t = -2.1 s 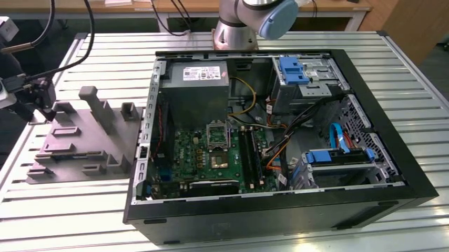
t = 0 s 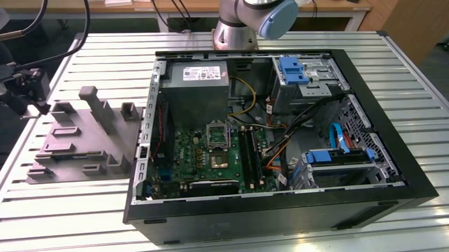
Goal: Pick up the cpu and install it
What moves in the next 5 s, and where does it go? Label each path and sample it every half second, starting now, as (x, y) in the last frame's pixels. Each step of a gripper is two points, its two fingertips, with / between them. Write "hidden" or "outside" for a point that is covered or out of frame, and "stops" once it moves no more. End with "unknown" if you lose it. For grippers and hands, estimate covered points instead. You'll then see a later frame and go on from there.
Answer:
silver CPU chip: (32, 111) (30, 111) (29, 109) (27, 107) (25, 106) (23, 104) (21, 102) (21, 102) (20, 101) (19, 99) (17, 98)
gripper: (47, 115)/(28, 116) (46, 114)/(27, 115) (45, 113)/(25, 114) (43, 111)/(23, 112) (41, 109)/(21, 110) (39, 107)/(19, 108) (38, 105)/(18, 106) (38, 105)/(18, 106) (37, 105)/(17, 106) (36, 103)/(15, 104) (34, 101)/(13, 102)

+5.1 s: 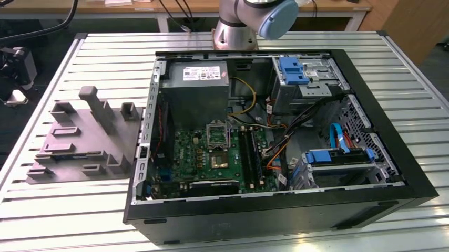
silver CPU chip: (17, 98) (14, 96) (12, 93) (10, 91) (8, 88) (6, 86) (4, 83) (2, 80) (1, 78) (0, 75) (0, 74)
gripper: (34, 101)/(13, 102) (32, 99)/(11, 100) (30, 97)/(9, 98) (28, 95)/(7, 96) (26, 93)/(5, 94) (24, 90)/(2, 91) (21, 87)/outside (21, 85)/outside (18, 82)/outside (13, 77)/outside (13, 77)/outside

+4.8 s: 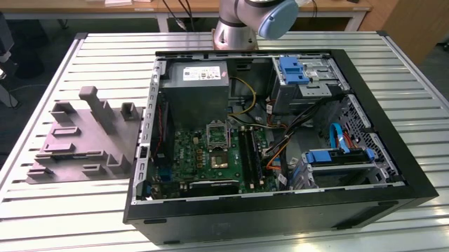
gripper: (13, 77)/outside (13, 76)/outside (13, 76)/outside (15, 76)/outside (16, 76)/outside (18, 76)/outside (19, 76)/outside (20, 76)/outside (22, 76)/outside stops

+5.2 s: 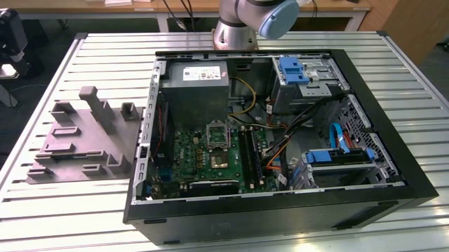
silver CPU chip: (8, 71) (9, 71) (11, 71) (13, 71) (15, 71) (17, 71) (20, 71) (22, 71) (25, 71) (27, 71) (29, 71)
gripper: (25, 76)/(2, 77) (26, 76)/(3, 77) (28, 76)/(5, 77) (29, 76)/(6, 77) (31, 76)/(8, 77) (34, 75)/(11, 77) (37, 75)/(14, 77) (40, 75)/(17, 76) (42, 75)/(20, 76) stops

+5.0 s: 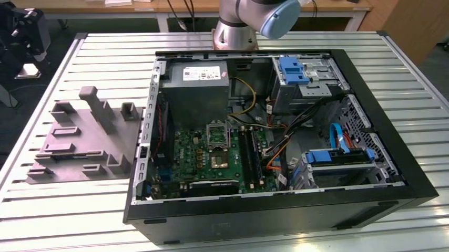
silver CPU chip: (29, 71) (30, 71) (32, 71) (34, 71) (35, 71) (37, 71) (38, 71) (40, 70) (41, 70) stops
gripper: (46, 75)/(23, 76) (47, 75)/(24, 76) (48, 75)/(25, 76) (50, 75)/(27, 76) (51, 75)/(28, 76) (53, 75)/(30, 76) (54, 75)/(31, 76) (56, 74)/(33, 76) (57, 74)/(34, 76) stops

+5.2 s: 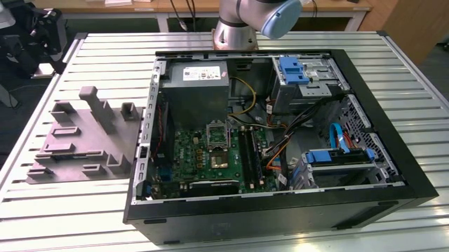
silver CPU chip: (45, 70) (47, 70) (48, 70) (50, 70) (51, 70) (53, 70) (55, 70) (56, 70) (58, 70) stops
gripper: (61, 74)/(38, 75) (63, 74)/(40, 75) (64, 74)/(42, 75) (66, 74)/(43, 75) (67, 74)/(45, 75) (69, 74)/(46, 75) (70, 74)/(48, 75) (72, 74)/(50, 75) (74, 74)/(51, 75) stops

